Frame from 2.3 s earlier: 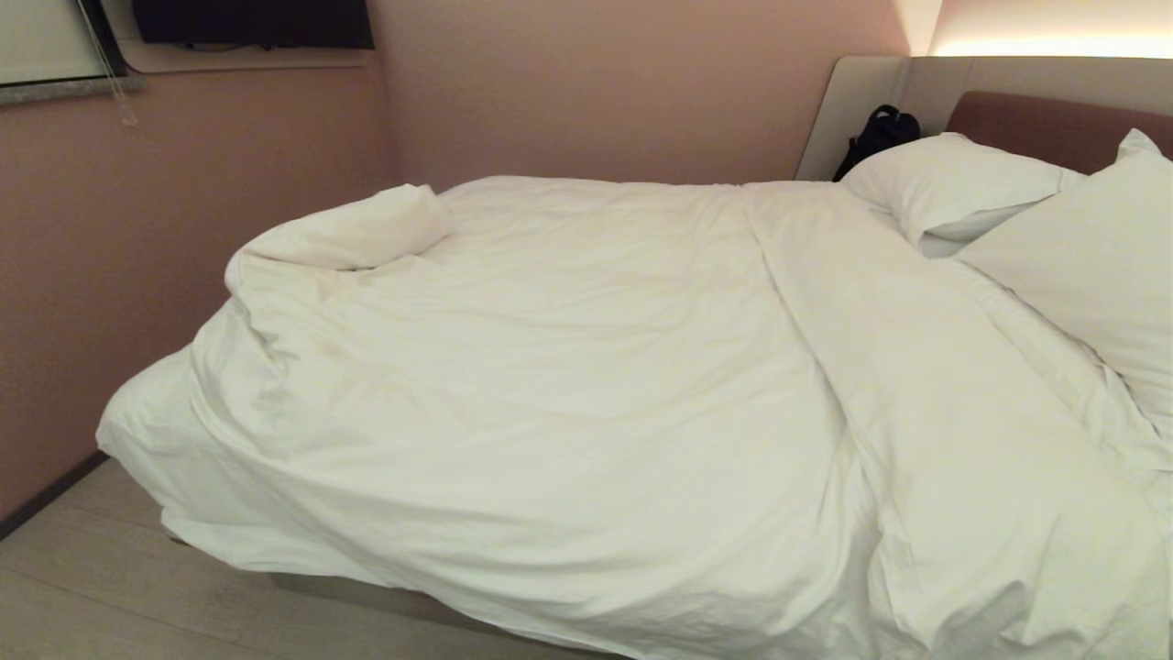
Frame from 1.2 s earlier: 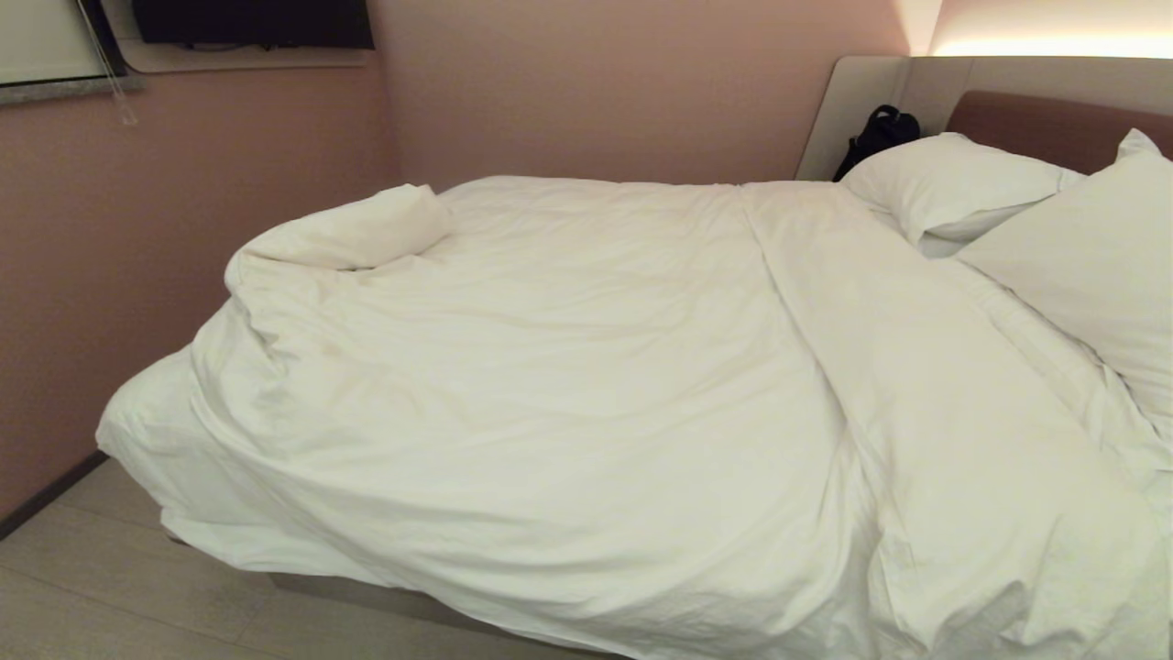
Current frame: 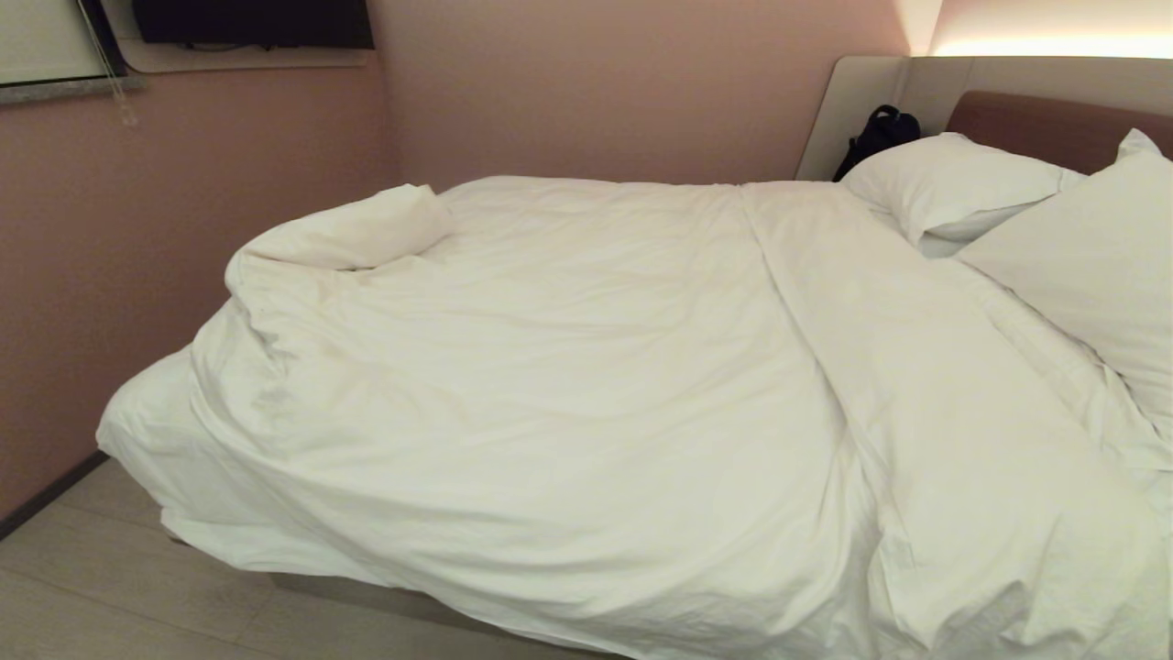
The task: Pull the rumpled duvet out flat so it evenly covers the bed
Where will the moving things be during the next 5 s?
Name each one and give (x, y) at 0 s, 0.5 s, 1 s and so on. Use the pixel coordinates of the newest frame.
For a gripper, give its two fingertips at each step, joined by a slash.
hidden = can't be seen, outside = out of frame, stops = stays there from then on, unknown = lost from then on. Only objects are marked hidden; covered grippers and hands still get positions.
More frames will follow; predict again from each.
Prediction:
white duvet: (671, 411) (671, 411) (681, 410) (706, 409) (731, 407) (770, 405) (800, 402) (828, 398) (856, 391) (882, 383) (902, 377)

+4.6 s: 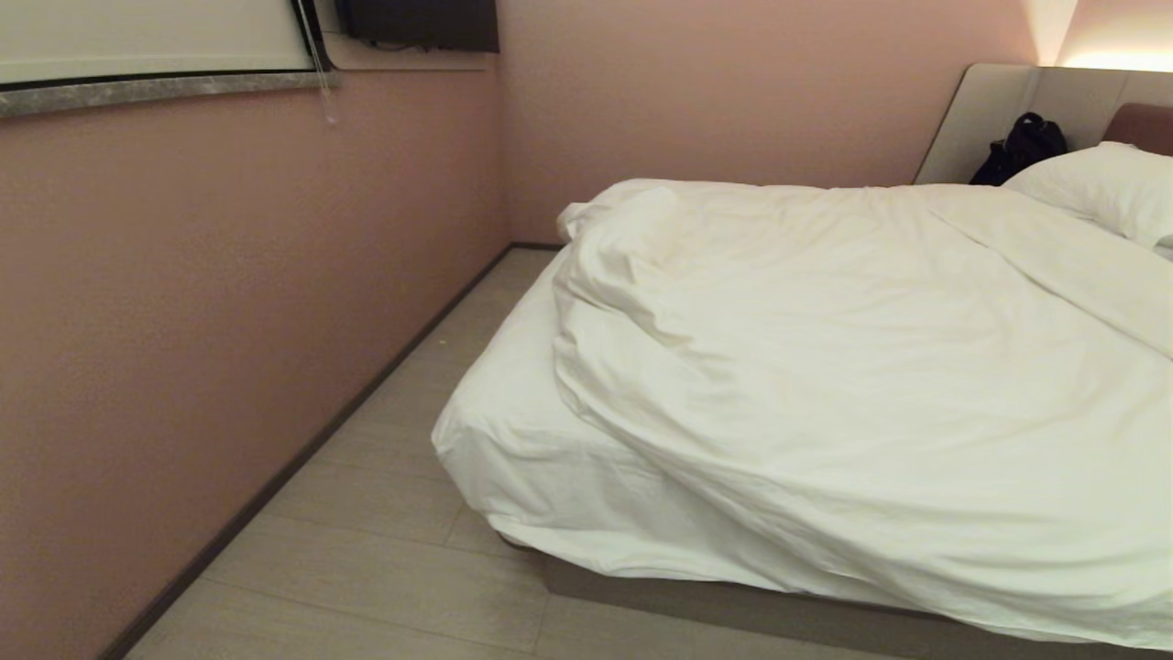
white duvet: (887, 381) (905, 376) (924, 370) (931, 370) (931, 370) (936, 382) (941, 396) (943, 404) stops

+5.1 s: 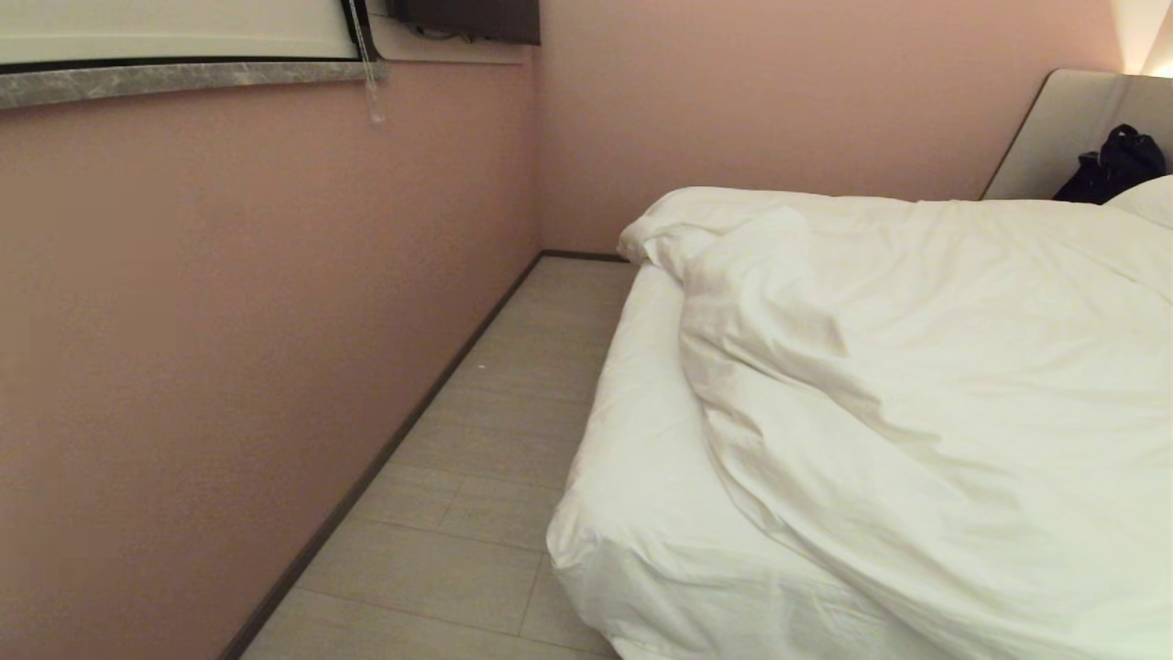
robot's left gripper: outside outside (286, 459)/(288, 459) (495, 432)/(497, 432) (572, 424)/(574, 424) (630, 422)/(632, 422) (658, 419)/(685, 429) (672, 412)/(719, 436) (701, 407)/(752, 448) (719, 427)/(771, 477) (723, 436)/(775, 489)

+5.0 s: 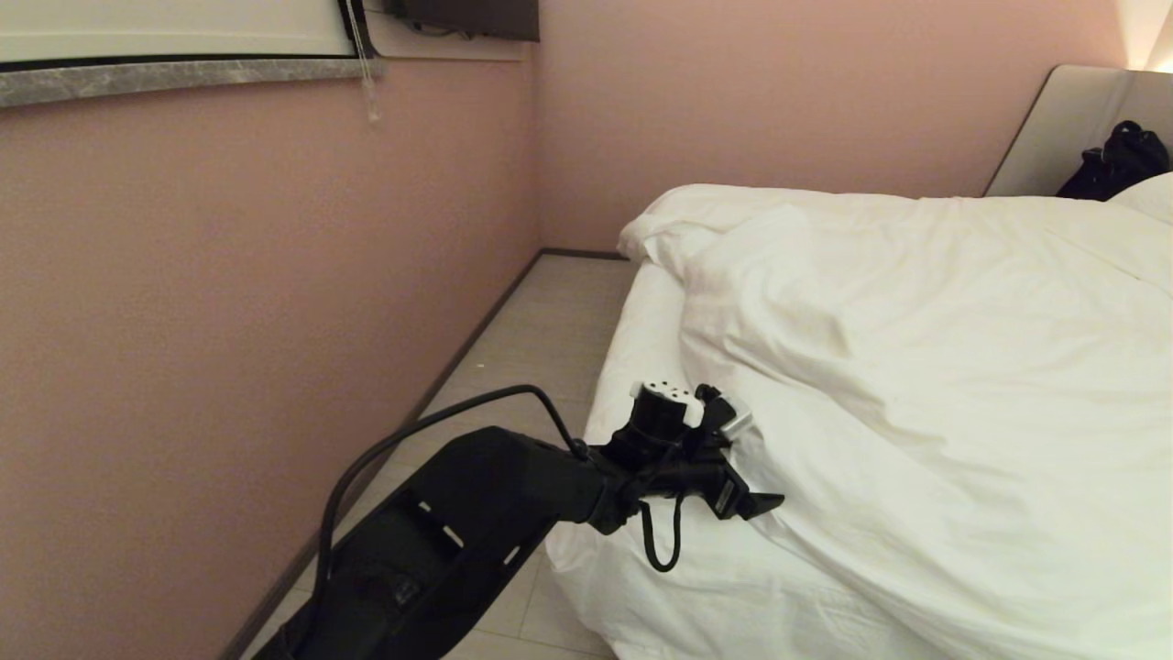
robot's left gripper: (723, 436)/(775, 489) (721, 439)/(773, 492) (742, 458)/(751, 466) (738, 453)/(740, 454) (692, 430)/(693, 431) (663, 383)/(665, 384) (691, 389)/(711, 400) (707, 406)/(752, 435) (722, 429)/(775, 471) (725, 449)/(778, 499) (708, 458)/(762, 504)

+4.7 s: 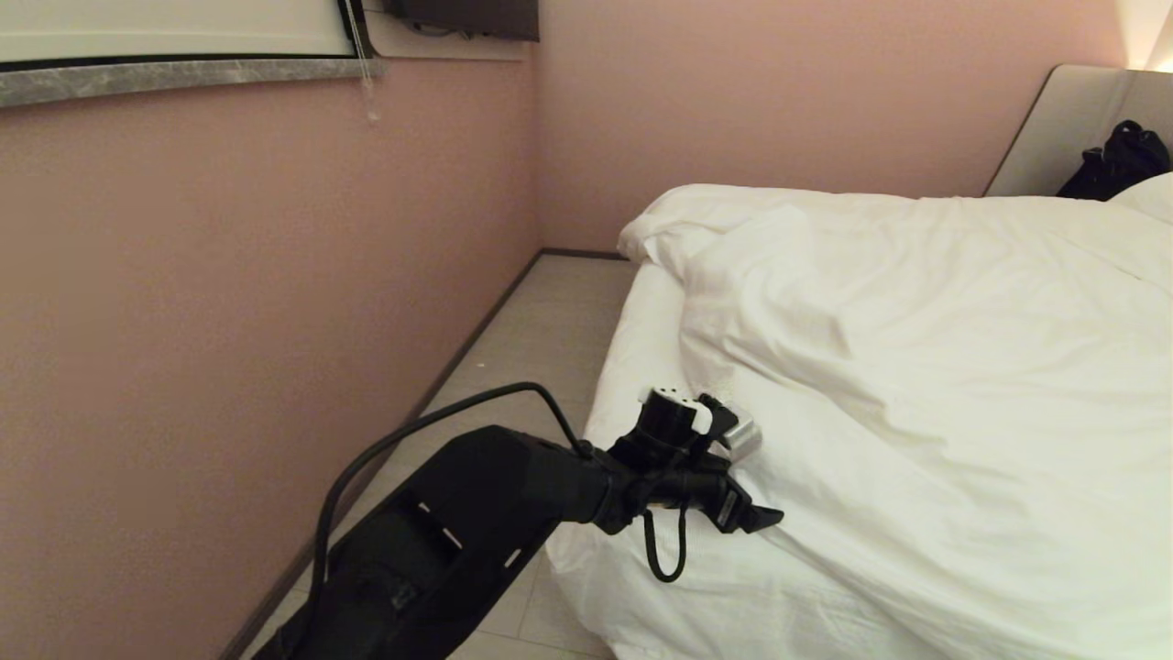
robot's left gripper: (717, 456)/(771, 504) (710, 462)/(763, 508) (730, 474)/(757, 499) (758, 490)/(760, 491) (749, 439)/(751, 440) (607, 355)/(609, 355) (448, 387)/(449, 387) (378, 456)/(380, 456) (339, 575)/(341, 574) (318, 645)/(319, 645) (318, 657)/(320, 657)
robot's right gripper: outside outside outside outside outside outside outside outside outside (1122, 361)/(1122, 361) (926, 359)/(927, 359)

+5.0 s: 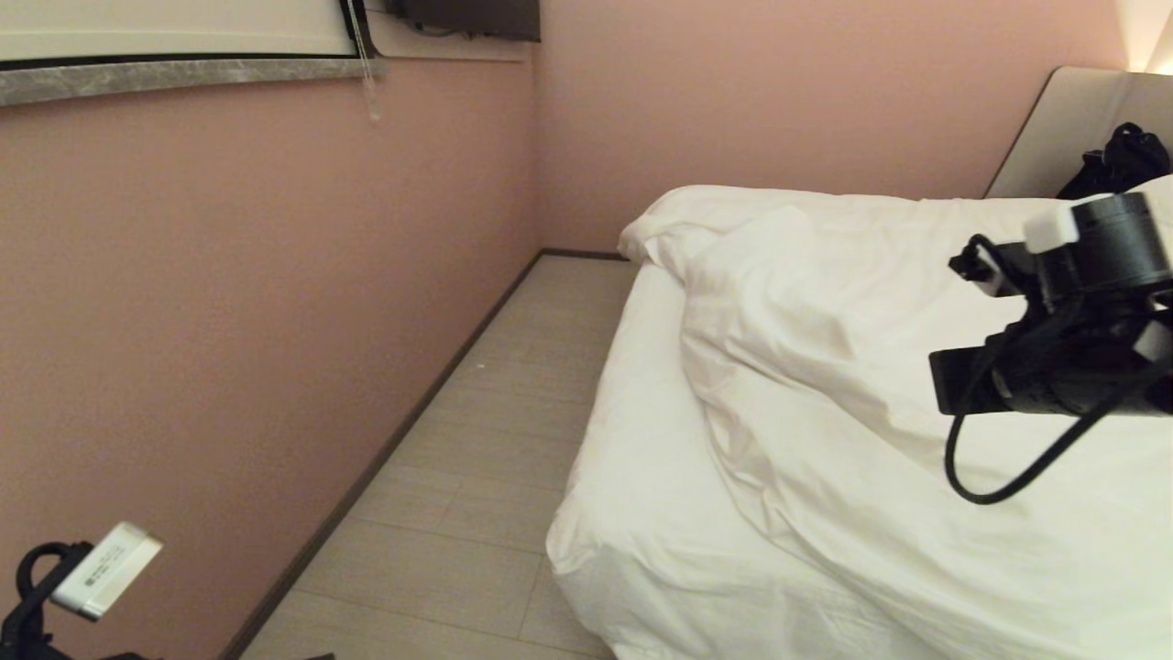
robot's right gripper: (926, 359)/(927, 359) (801, 361)/(801, 361) (732, 395)/(758, 392) (693, 402)/(750, 392) (696, 414)/(765, 396) (699, 442)/(768, 421) (727, 445)/(797, 428) (748, 451)/(797, 440) (761, 429)/(763, 428) (724, 393)/(727, 392) (678, 428)/(681, 428)

